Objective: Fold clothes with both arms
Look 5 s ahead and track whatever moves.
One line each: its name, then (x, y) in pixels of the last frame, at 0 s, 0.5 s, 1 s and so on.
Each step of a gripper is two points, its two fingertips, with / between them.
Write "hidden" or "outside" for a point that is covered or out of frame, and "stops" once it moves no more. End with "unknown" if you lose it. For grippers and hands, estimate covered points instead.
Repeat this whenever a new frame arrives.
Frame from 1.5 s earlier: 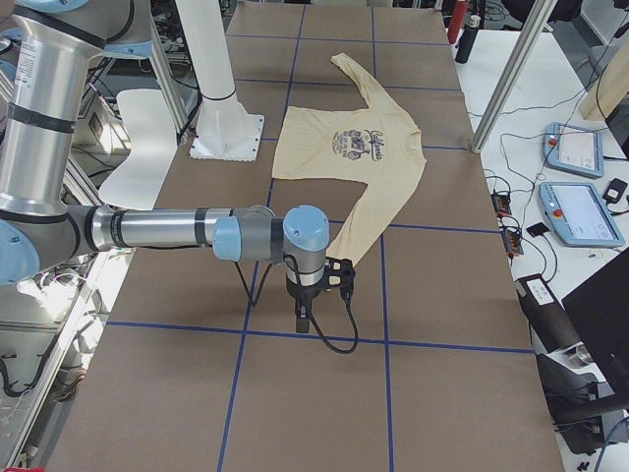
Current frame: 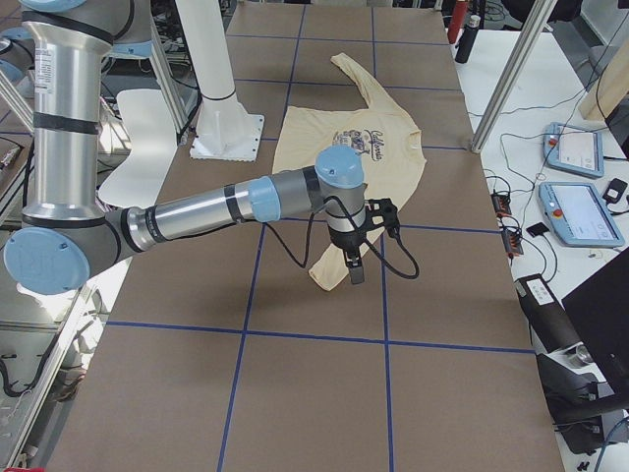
pale yellow long-sleeve shirt: (358, 159) (358, 159) (358, 159) (358, 159) (358, 159) (358, 159) (358, 159) (358, 159) (359, 157) (357, 151) (355, 145)
robot's right gripper: (348, 251)/(356, 282) (351, 245)/(361, 274) (338, 244)/(343, 272) (330, 264)/(333, 290) (327, 276)/(329, 293) (328, 278)/(330, 292) (328, 281)/(330, 293) (329, 286)/(329, 286) (349, 244)/(349, 244) (384, 167)/(384, 168) (389, 104)/(389, 104)

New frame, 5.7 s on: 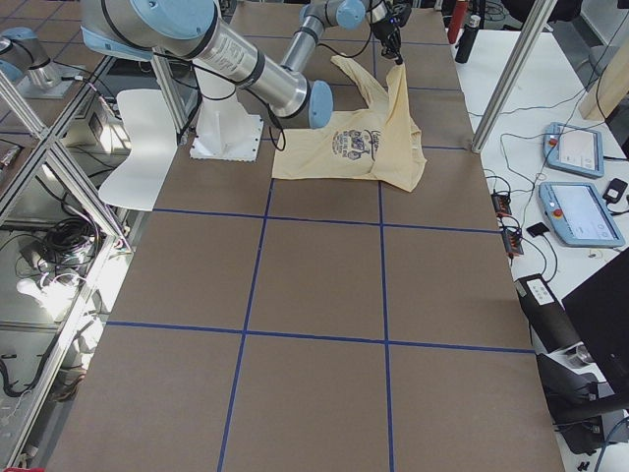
robot's left gripper: outside outside outside outside outside/(349, 5) (349, 20)/(338, 28) (344, 36)/(333, 44) (339, 47)/(330, 56) (338, 53)/(331, 59) (339, 56)/(332, 62) (337, 59)/(336, 61)
robot's right gripper: (400, 63)/(400, 64) (400, 47)/(396, 54) (402, 37)/(394, 52) (398, 65)/(392, 79) (387, 109)/(387, 126) (372, 161)/(377, 182) (356, 196)/(363, 222) (355, 199)/(362, 225) stops

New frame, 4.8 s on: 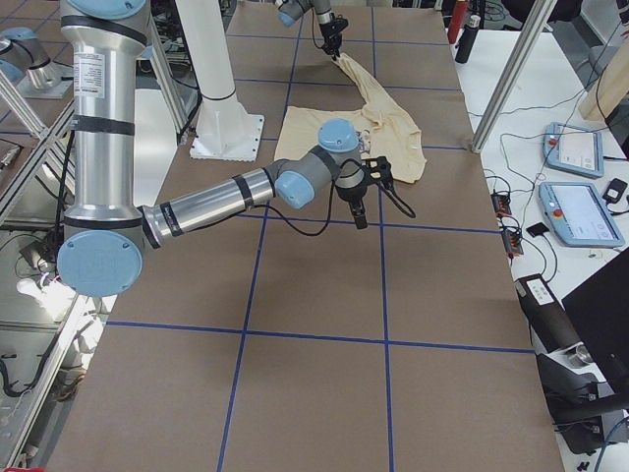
robot's left gripper: (339, 58)/(334, 62) (337, 58)/(336, 59) (341, 61)/(340, 61) (369, 70)/(369, 71) (391, 79)/(390, 80) (387, 117)/(386, 117) (374, 146)/(372, 152) (371, 137)/(366, 149) (354, 109)/(348, 120) (327, 84)/(322, 94) (300, 93)/(298, 102)
robot's right gripper: (356, 201)/(363, 227) (356, 201)/(363, 227) (356, 201)/(363, 226) (357, 199)/(364, 225) (358, 199)/(364, 225) (358, 199)/(364, 225) (358, 200)/(364, 226) (360, 187)/(364, 213) (341, 157)/(340, 181) (307, 146)/(302, 166) (296, 145)/(289, 165)

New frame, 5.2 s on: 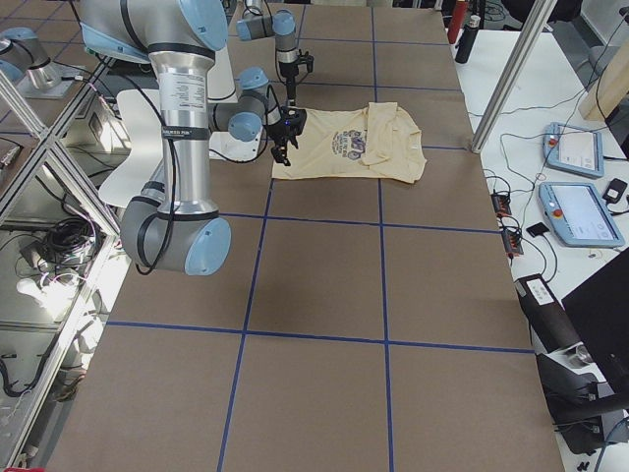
robot's right gripper: (295, 146)/(289, 165) (295, 147)/(288, 166) (294, 148)/(288, 167) (294, 148)/(288, 168) (294, 149)/(288, 169) (294, 150)/(288, 169) (294, 151)/(288, 170) (292, 154)/(286, 173) (283, 166)/(279, 177) (277, 172)/(275, 177) (274, 175)/(272, 181)

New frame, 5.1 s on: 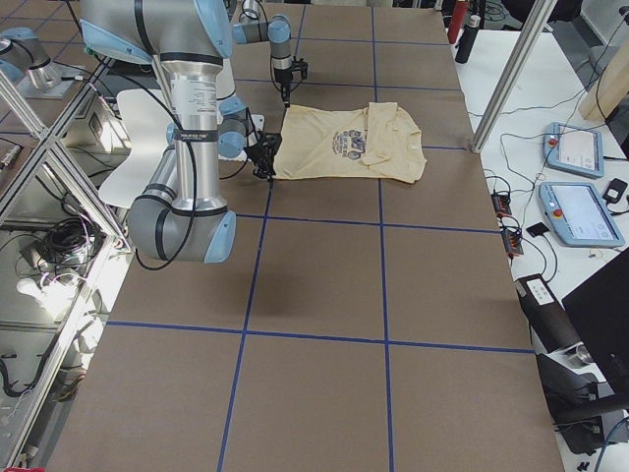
pale yellow long-sleeve shirt: (351, 144) (351, 144) (347, 141) (332, 135) (317, 129) (325, 130) (334, 133) (336, 136) stops
robot's left gripper: (288, 108)/(288, 108) (288, 108)/(288, 108) (286, 104)/(286, 104) (269, 70)/(269, 70) (255, 53)/(255, 53) (288, 71)/(288, 71) (324, 66)/(324, 67) (346, 90)/(346, 90) (352, 101)/(352, 101) (353, 97)/(353, 102) (338, 88)/(337, 98)
robot's right gripper: (274, 176)/(272, 181) (274, 175)/(273, 178) (279, 170)/(279, 170) (268, 139)/(268, 139) (256, 126)/(256, 127) (295, 126)/(294, 126) (336, 124)/(336, 125) (364, 143)/(364, 143) (372, 156)/(371, 156) (375, 151)/(371, 160) (371, 148)/(367, 167)

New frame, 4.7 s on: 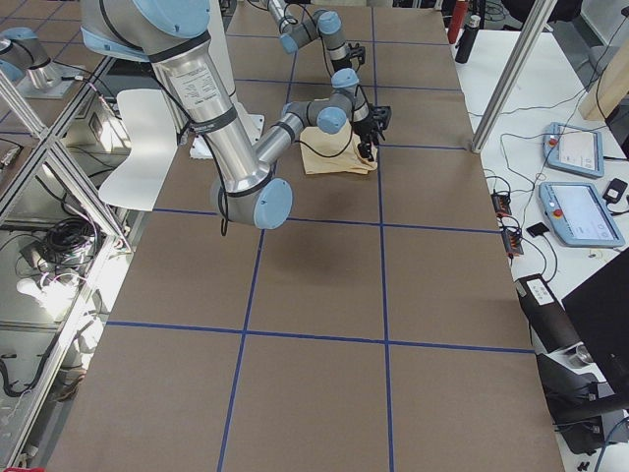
pale yellow long-sleeve shirt: (339, 140) (339, 139) (339, 138) (338, 138) (338, 138) (354, 126) (372, 113) (383, 105) stops
robot's left gripper: (351, 92)/(350, 100) (326, 93)/(325, 103) (307, 103)/(306, 112) (305, 107)/(304, 112) (306, 108)/(306, 108) (341, 91)/(341, 91) (401, 80)/(401, 80) (424, 68)/(420, 77) (415, 57)/(408, 71) stops
robot's right gripper: (376, 147)/(371, 161) (368, 150)/(365, 168) (367, 150)/(365, 169) (367, 150)/(364, 168) (367, 150)/(364, 168) (367, 149)/(364, 168) (367, 149)/(364, 168) (369, 143)/(365, 161) (373, 117)/(364, 133) (363, 113)/(357, 122) (361, 119)/(356, 126)

